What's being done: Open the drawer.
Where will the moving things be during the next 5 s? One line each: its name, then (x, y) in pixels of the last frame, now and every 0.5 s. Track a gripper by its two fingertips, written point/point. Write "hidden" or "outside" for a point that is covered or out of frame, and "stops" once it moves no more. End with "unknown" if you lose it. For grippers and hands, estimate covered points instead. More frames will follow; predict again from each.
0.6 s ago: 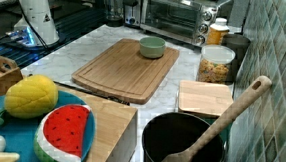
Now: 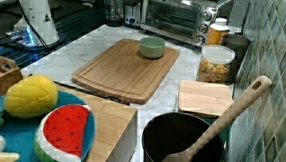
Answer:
black robot gripper: outside outside outside outside (81, 69)/(101, 56) (77, 74)/(98, 62) (71, 83)/(94, 72) (67, 90)/(92, 80) (71, 91)/(98, 83) (84, 95)/(108, 86) (81, 99)/(105, 91)

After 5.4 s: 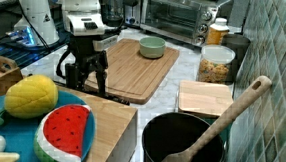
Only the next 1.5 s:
wooden drawer with black handle: (63, 119) (73, 106) (83, 93) (91, 83)
black robot gripper: (79, 102)/(102, 95) (89, 89)/(113, 83) (99, 76)/(123, 71) (107, 65)/(131, 62)

